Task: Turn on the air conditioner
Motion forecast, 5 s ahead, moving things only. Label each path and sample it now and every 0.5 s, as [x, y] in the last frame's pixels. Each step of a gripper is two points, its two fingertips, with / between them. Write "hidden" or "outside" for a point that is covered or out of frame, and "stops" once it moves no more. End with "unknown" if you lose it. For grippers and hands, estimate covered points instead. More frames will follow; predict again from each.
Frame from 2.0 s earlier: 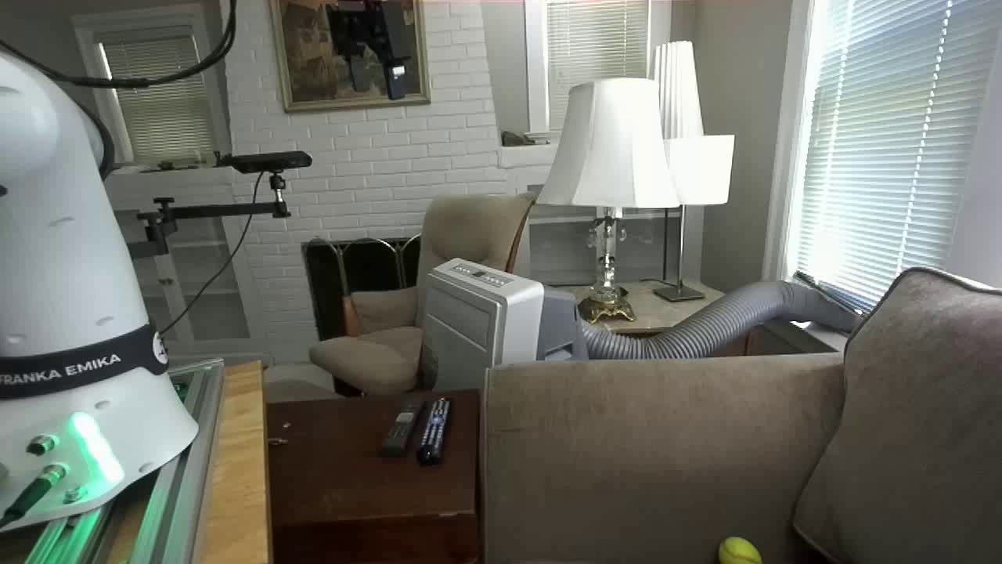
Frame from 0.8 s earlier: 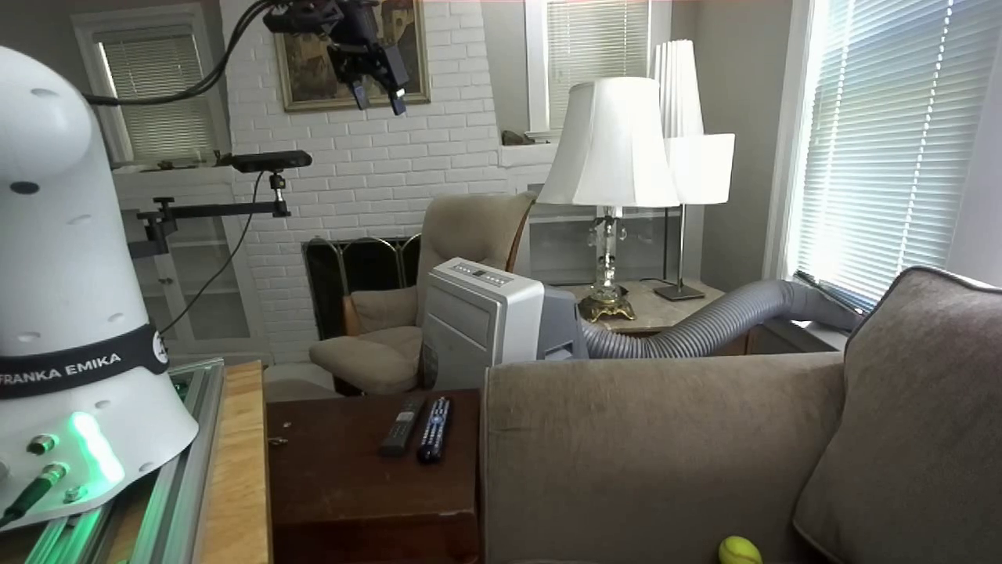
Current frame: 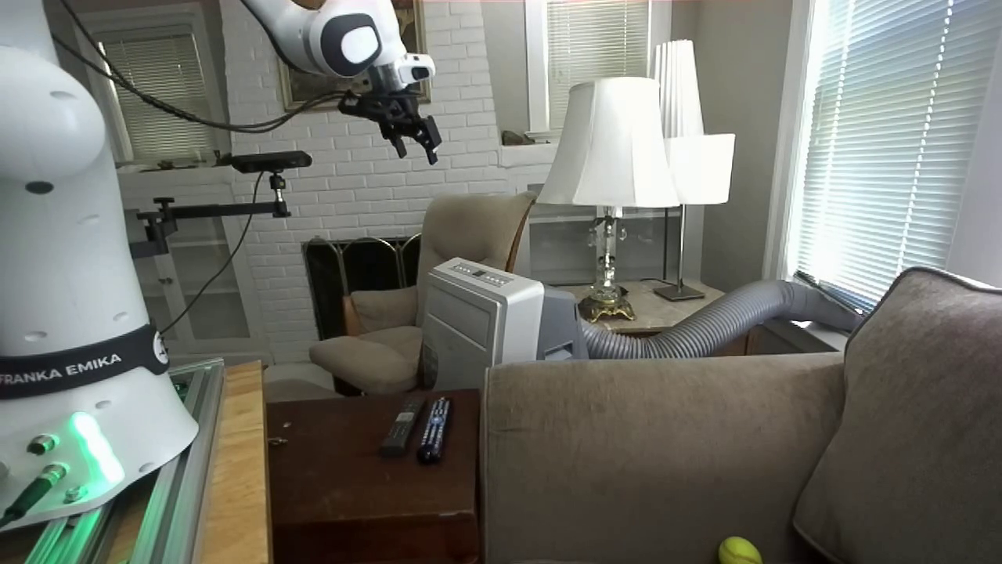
gripper: [433, 162]/[405, 157] [459, 182]/[433, 177] [460, 182]/[434, 177] [456, 194]/[430, 189] [460, 213]/[441, 209] [451, 221]/[445, 219] [448, 232]/[448, 232] [454, 236]/[453, 236] [454, 246]/[454, 246] [453, 261]/[453, 261] [452, 258]/[452, 258]

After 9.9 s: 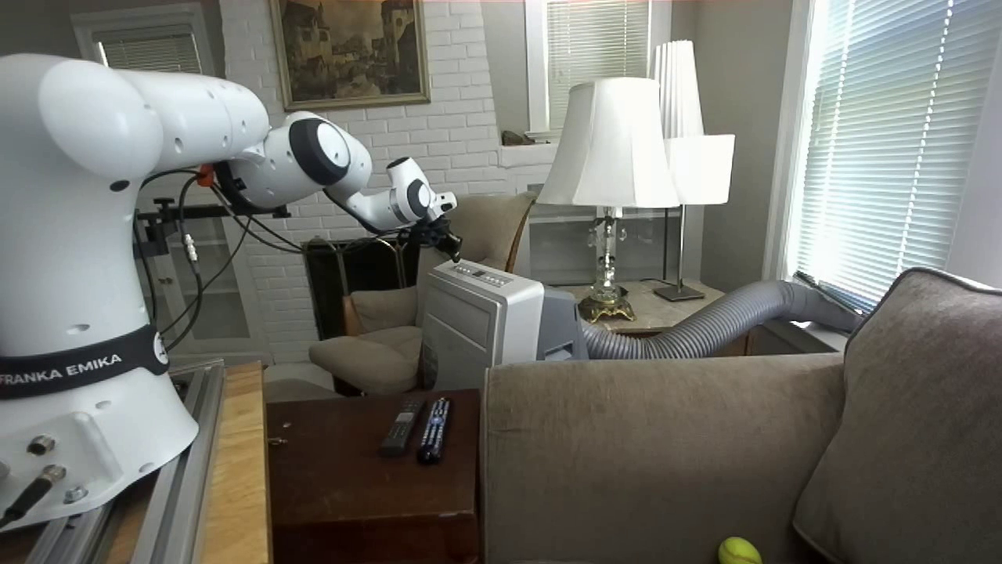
gripper: [457, 260]/[457, 260] [454, 261]/[454, 261] [455, 263]/[455, 263] [455, 265]/[455, 265] [455, 264]/[455, 264] [458, 263]/[457, 263] [457, 263]/[457, 263] [455, 264]/[455, 264] [455, 261]/[455, 261] [465, 208]/[465, 208] [482, 158]/[474, 157]

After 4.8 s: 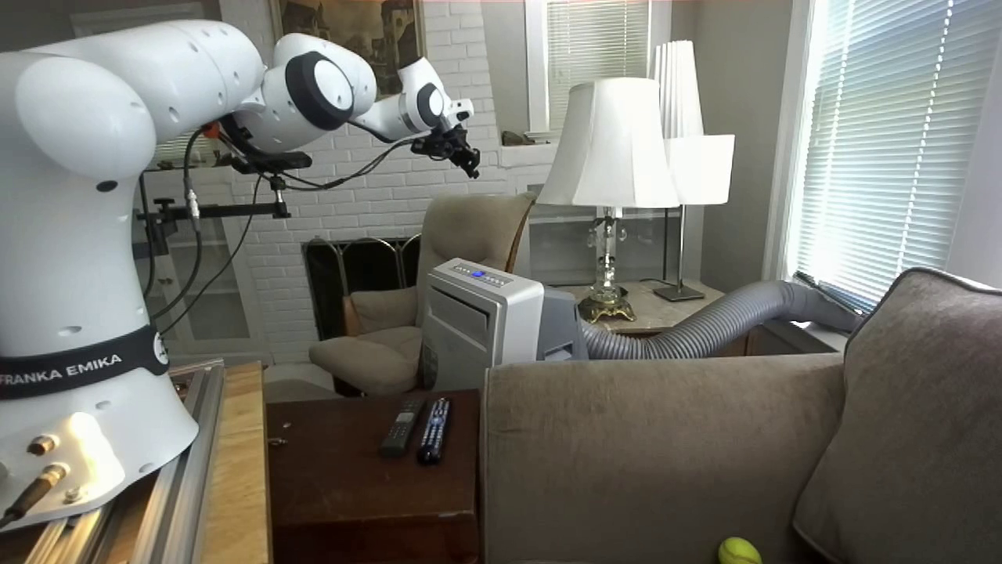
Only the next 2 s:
gripper: [477, 174]/[473, 174] [486, 135]/[471, 135] [490, 99]/[471, 99] [489, 62]/[469, 63] [478, 21]/[459, 24]

